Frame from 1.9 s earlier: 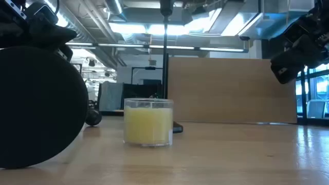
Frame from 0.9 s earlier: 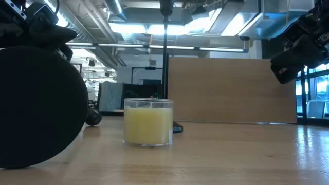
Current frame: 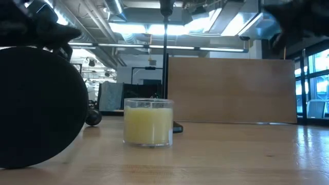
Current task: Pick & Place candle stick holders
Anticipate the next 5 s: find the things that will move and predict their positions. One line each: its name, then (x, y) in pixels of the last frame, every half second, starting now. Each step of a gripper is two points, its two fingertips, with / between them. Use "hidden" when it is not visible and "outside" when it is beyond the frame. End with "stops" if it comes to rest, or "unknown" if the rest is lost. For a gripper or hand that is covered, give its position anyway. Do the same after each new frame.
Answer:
robot's left gripper: (82, 31)/(82, 31) (69, 18)/(69, 18) outside outside outside outside outside outside (190, 5)/(190, 4) (192, 36)/(192, 35) (196, 46)/(197, 46)

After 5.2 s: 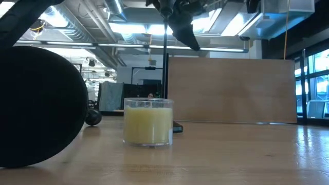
wooden shelf with black metal legs: (230, 90) (231, 89) (229, 87) (214, 70) (199, 23) (200, 4) (196, 0) (199, 0) stops
robot's left gripper: (198, 51)/(199, 50) (199, 67)/(200, 68) (201, 67)/(201, 67) (194, 45)/(195, 44) (183, 3)/(184, 1) outside outside outside outside outside outside

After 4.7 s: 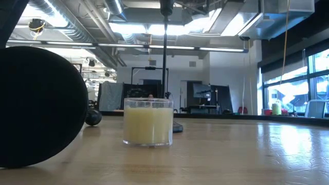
wooden shelf with black metal legs: (202, 0) (201, 0) (200, 0) (200, 0) hidden (229, 3) (249, 17) (249, 28) (248, 36) (246, 49) (245, 55)
robot's right gripper: outside outside outside outside outside outside (221, 9)/(221, 13) (220, 11)/(220, 14) (214, 31)/(214, 34) (210, 42)/(211, 45) (207, 54)/(208, 57)

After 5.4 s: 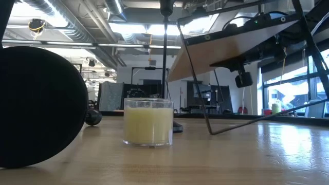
wooden shelf with black metal legs: (243, 61) (239, 63) (237, 67) (236, 69) stops
robot's right gripper: (208, 57)/(208, 61) (208, 62)/(210, 66) (210, 66)/(214, 75) (212, 67)/(219, 81) (224, 64)/(233, 78) (236, 35)/(242, 50) outside outside outside outside outside

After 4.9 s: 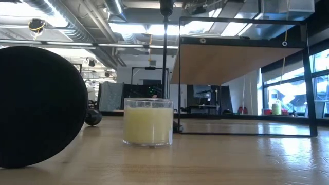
wooden shelf with black metal legs: (236, 70) (235, 71) (228, 74) (222, 76) stops
tall black candlestick holder: (164, 67) (163, 67) (157, 67) (154, 67) stops
robot's left gripper: outside outside outside outside outside outside outside outside outside outside (90, 54)/(92, 44)
robot's right gripper: outside (251, 5)/(251, 5) (234, 26)/(234, 26) (225, 33)/(225, 33) (222, 37)/(222, 37) (239, 23)/(239, 23) outside outside outside outside outside

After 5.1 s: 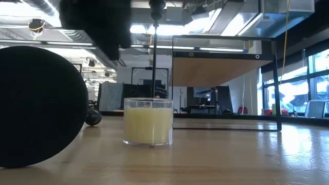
yellow candle in glass jar: (148, 122) (148, 122) (148, 122) (148, 122) (148, 122) (147, 121) (153, 97) (193, 25) (184, 11) (181, 20) (183, 43)
robot's left gripper: (115, 57)/(125, 46) (150, 65)/(171, 50) (118, 81)/(137, 70) (121, 96)/(139, 87) (123, 100)/(139, 93) (126, 108)/(138, 103) (126, 105)/(126, 105) outside outside (173, 27)/(173, 27) (177, 42)/(177, 42)

